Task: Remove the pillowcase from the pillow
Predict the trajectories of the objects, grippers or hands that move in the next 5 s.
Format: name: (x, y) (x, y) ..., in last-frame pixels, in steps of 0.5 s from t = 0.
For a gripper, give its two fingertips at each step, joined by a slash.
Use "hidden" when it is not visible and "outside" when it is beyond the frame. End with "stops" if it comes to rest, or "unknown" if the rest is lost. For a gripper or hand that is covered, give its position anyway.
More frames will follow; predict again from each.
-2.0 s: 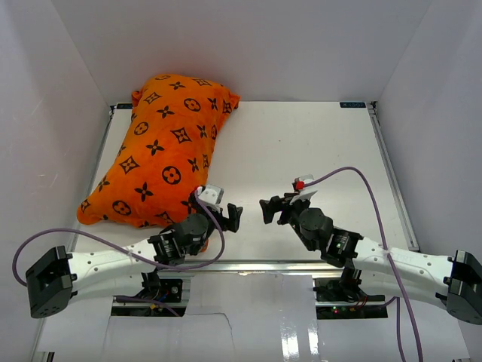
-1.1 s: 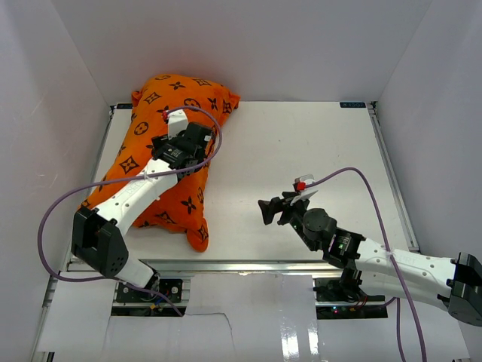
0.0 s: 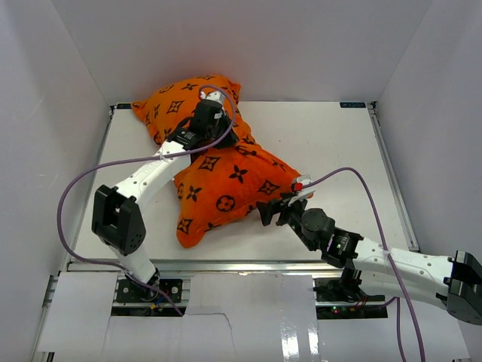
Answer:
orange patterned pillowcase: (215, 156) (218, 157) (218, 157) (222, 156) (226, 157) (230, 165) (230, 166) (229, 167) (208, 165) (202, 172) (203, 174)
robot's left gripper: (238, 140)/(238, 140) (237, 136)/(259, 134) (175, 179)/(196, 170) (156, 185)/(173, 172) (168, 170)/(185, 158) (161, 171)/(172, 157) (165, 175)/(174, 162) (173, 160)/(173, 160) (155, 111)/(155, 111) (198, 87)/(198, 87) (159, 154)/(176, 139)
robot's right gripper: (256, 202)/(278, 193) (256, 203)/(277, 194) (228, 206)/(248, 192) (212, 207)/(223, 198) (253, 205)/(253, 205) (262, 214)/(262, 214) (261, 216)/(261, 216) (259, 216)/(259, 216) (254, 200)/(255, 199) (277, 185)/(277, 185) (274, 185)/(275, 185)

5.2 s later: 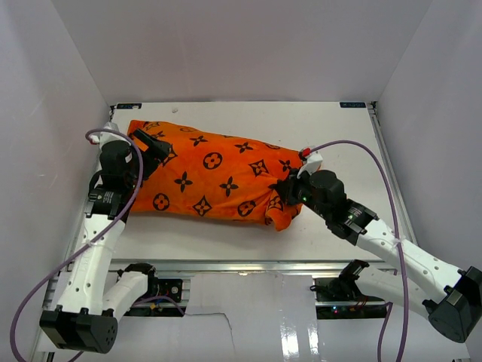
orange patterned pillowcase: (203, 175) (203, 175) (204, 172) (203, 170) (199, 172) (198, 175) (208, 175) (216, 164) (216, 164) (215, 160) (219, 157)
robot's left gripper: (151, 162)/(168, 145) (155, 223)/(164, 202) (161, 199)/(162, 196) (148, 175)/(148, 175) (145, 128)/(145, 128) (189, 117)/(193, 114) (168, 113)/(188, 105) (173, 175)/(192, 165) (178, 168)/(198, 161) (176, 157)/(197, 152) (152, 175)/(175, 166)
robot's right gripper: (274, 185)/(274, 185) (273, 187)/(273, 187) (273, 190)/(273, 190) (274, 190)/(274, 190) (273, 169)/(273, 169) (272, 173)/(275, 173) (285, 152)/(305, 153) (268, 175)/(285, 167) (237, 231)/(251, 218) (291, 163)/(308, 169) (299, 152)/(316, 156)

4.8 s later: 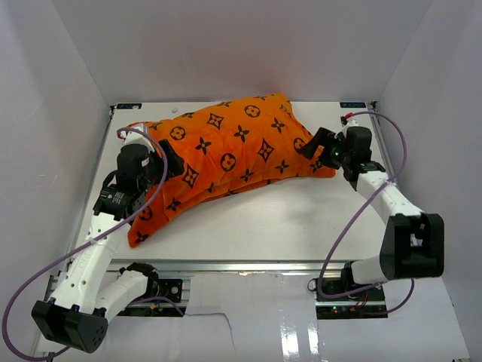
orange patterned pillowcase: (218, 157) (220, 157) (236, 162) (240, 163) stops
robot's left gripper: (158, 168)/(182, 160) (181, 193)/(198, 187) (250, 187)/(268, 188) (230, 189)/(250, 192) (203, 209)/(222, 208) (199, 211)/(218, 207) (201, 208)/(213, 205) (189, 210)/(189, 210) (187, 199)/(209, 190) (206, 190)/(225, 185) (199, 204)/(199, 204)
robot's right gripper: (300, 150)/(317, 156) (288, 172)/(306, 170) (289, 188)/(307, 183) (264, 199)/(279, 188) (228, 200)/(244, 186) (238, 185)/(248, 178) (248, 179)/(248, 179) (252, 178)/(252, 178) (247, 182)/(247, 182) stops

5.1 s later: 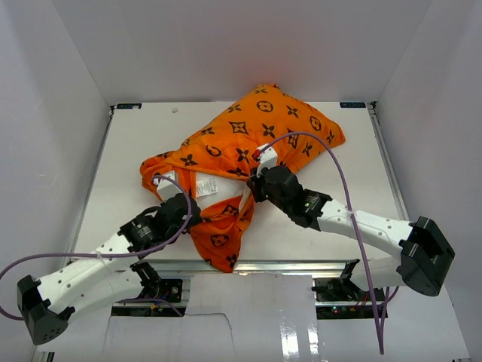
orange patterned pillowcase: (242, 161) (242, 161) (242, 161) (242, 159) (242, 156) (244, 157) (252, 161) (253, 162) (255, 159) (259, 153) (265, 149)
white pillow: (242, 161) (242, 161) (242, 161) (242, 158) (242, 155) (245, 155) (254, 158) (255, 158) (257, 156) (262, 152) (267, 149)
robot's left gripper: (198, 209)/(198, 209) (200, 216)/(200, 216) (200, 217)/(200, 217) (200, 220)/(200, 220) (204, 216)/(204, 216) (206, 217)/(206, 217) (198, 213)/(218, 207) (195, 204)/(218, 197) (187, 187)/(187, 187) (187, 179)/(187, 179) (191, 175)/(191, 175)
robot's right gripper: (248, 182)/(248, 182) (238, 191)/(245, 186) (202, 214)/(213, 198) (215, 191)/(217, 189) (211, 156)/(211, 156) (215, 159)/(215, 159) (239, 174)/(239, 174) (240, 174)/(240, 174) (258, 166)/(258, 166) (278, 167)/(278, 167) (284, 167)/(284, 167)

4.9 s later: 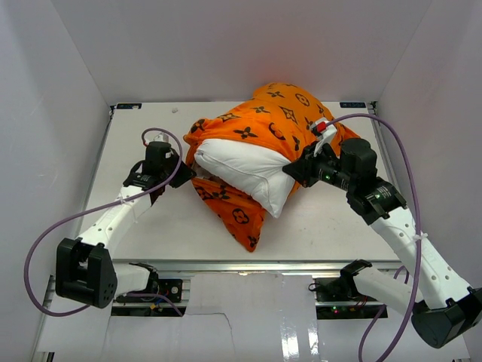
orange patterned pillowcase: (265, 149) (268, 152) (270, 160) (262, 157) (264, 157) (264, 159) (263, 162) (258, 167) (251, 176) (254, 173) (257, 168)
white pillow: (267, 149) (267, 151) (267, 155) (258, 154) (260, 156) (258, 160) (255, 165) (249, 170) (241, 179) (243, 177) (245, 173)
robot's left gripper: (192, 174)/(192, 174) (179, 177)/(196, 166) (192, 188)/(205, 179) (201, 190)/(211, 178) (221, 190)/(221, 190) (216, 193)/(216, 193) (213, 196)/(213, 196) (207, 199)/(207, 199) (195, 197)/(195, 197) (195, 200)/(195, 200) (195, 202)/(195, 202)
robot's right gripper: (284, 166)/(284, 166) (283, 164)/(283, 164) (252, 167)/(252, 167) (227, 163)/(227, 163) (226, 186)/(234, 181) (223, 167)/(238, 155) (196, 173)/(207, 158) (209, 134)/(209, 134) (237, 122)/(239, 122) (188, 160)/(196, 146) (180, 177)/(187, 165)

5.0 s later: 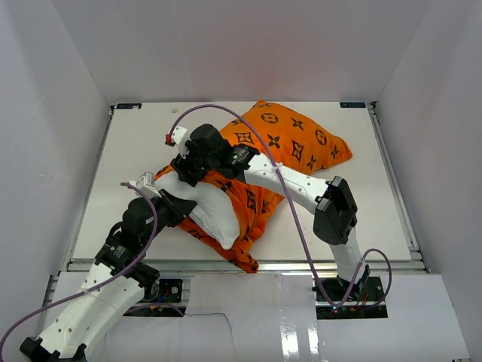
orange patterned pillowcase: (257, 168) (258, 168) (264, 169) (263, 173) (258, 168) (260, 164) (262, 161) (268, 155) stops
white pillow: (246, 173) (243, 172) (236, 173) (236, 176) (241, 172) (244, 169) (246, 167) (247, 165) (248, 166) (246, 168) (246, 170)
robot's left gripper: (195, 202)/(195, 202) (190, 203)/(190, 203) (184, 202)/(184, 202) (183, 202)/(183, 202) (189, 200)/(189, 200) (192, 198)/(192, 198) (195, 197)/(195, 197) (194, 190)/(194, 190) (200, 199)/(200, 199) (200, 207)/(200, 207) (202, 208)/(202, 208)
robot's right gripper: (180, 177)/(187, 165) (192, 152)/(192, 152) (218, 132)/(218, 132) (223, 134)/(237, 127) (242, 151)/(260, 138) (252, 219)/(260, 202) (247, 217)/(252, 210) (276, 193)/(276, 193) (289, 179)/(291, 179) (272, 181)/(289, 171) (225, 160)/(237, 142)

